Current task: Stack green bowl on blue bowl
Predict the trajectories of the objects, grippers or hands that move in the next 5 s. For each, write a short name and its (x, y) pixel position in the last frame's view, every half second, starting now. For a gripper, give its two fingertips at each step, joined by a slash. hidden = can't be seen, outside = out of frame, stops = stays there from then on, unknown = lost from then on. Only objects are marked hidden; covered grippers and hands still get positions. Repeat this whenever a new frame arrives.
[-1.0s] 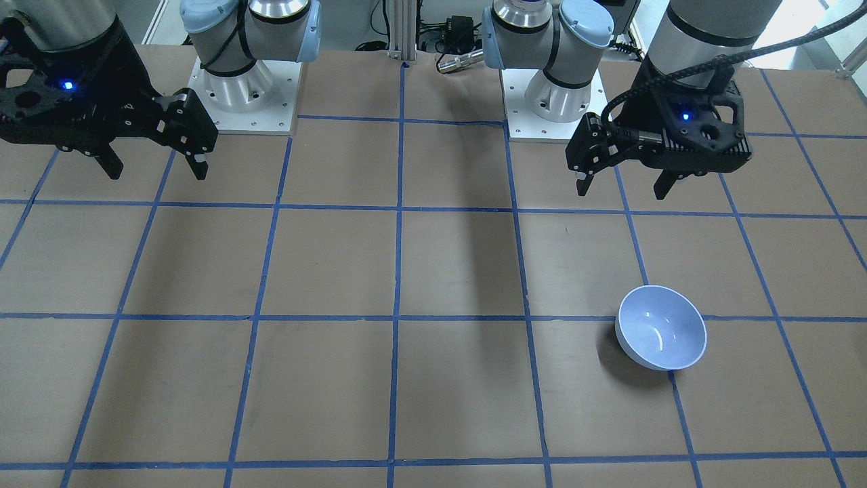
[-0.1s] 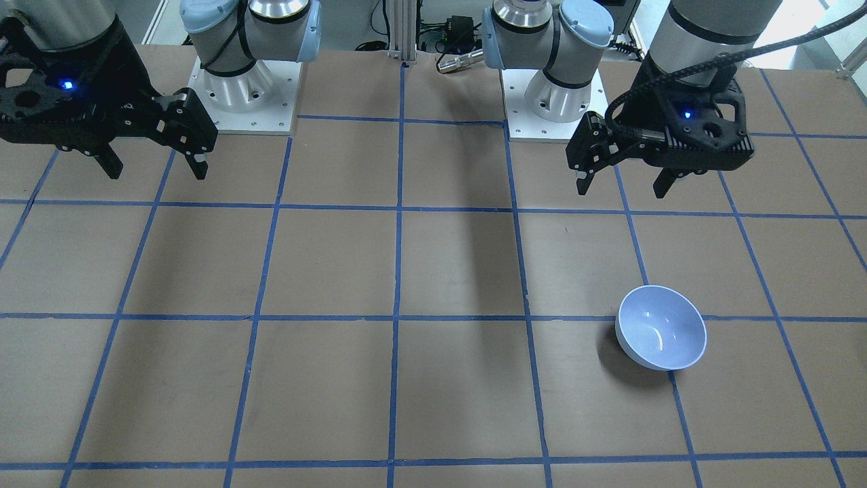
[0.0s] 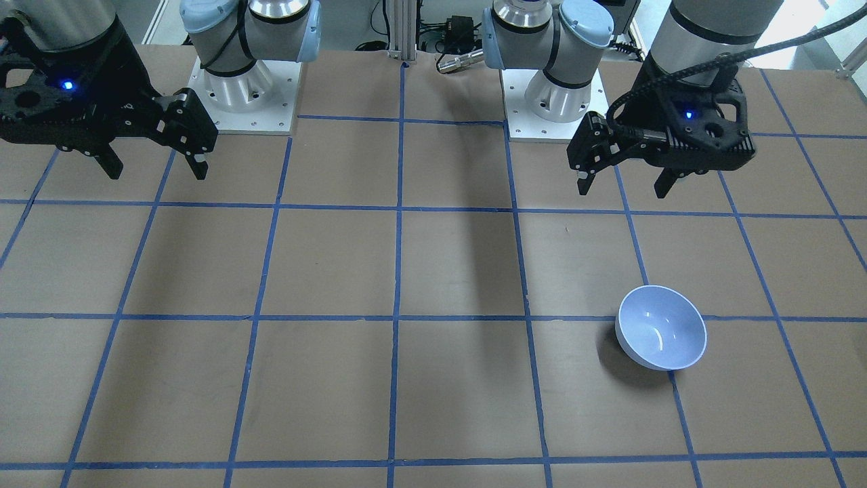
robot's left gripper: (653, 194)/(583, 191) (664, 194)/(594, 192) (695, 196)/(625, 191) (822, 208)/(753, 187) outside/(863, 229) outside outside outside outside outside outside

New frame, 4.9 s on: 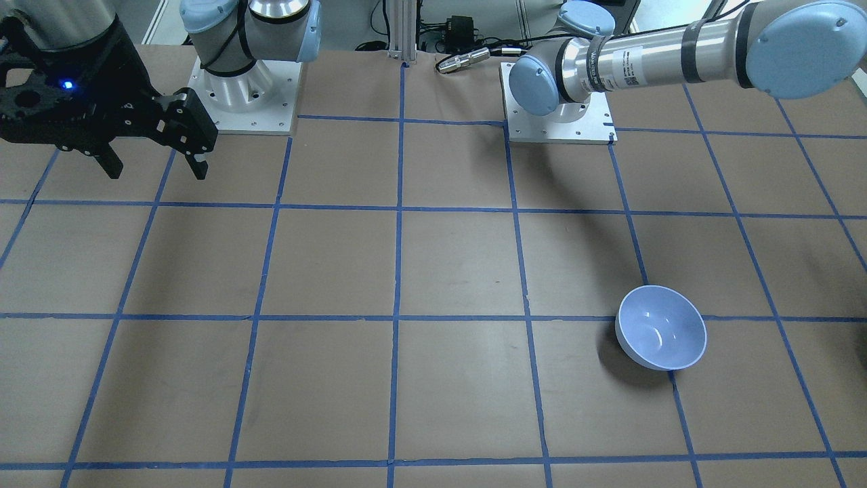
green bowl: hidden hidden hidden hidden (721, 321) (710, 322) (690, 323) (671, 324) stops
robot's left gripper: outside outside outside (840, 287)/(839, 284) (728, 273)/(727, 271) (663, 286)/(661, 284) (656, 292)/(649, 283) (695, 275)/(658, 237) (721, 193)/(663, 162) (637, 174)/(573, 165) (610, 177)/(545, 174)

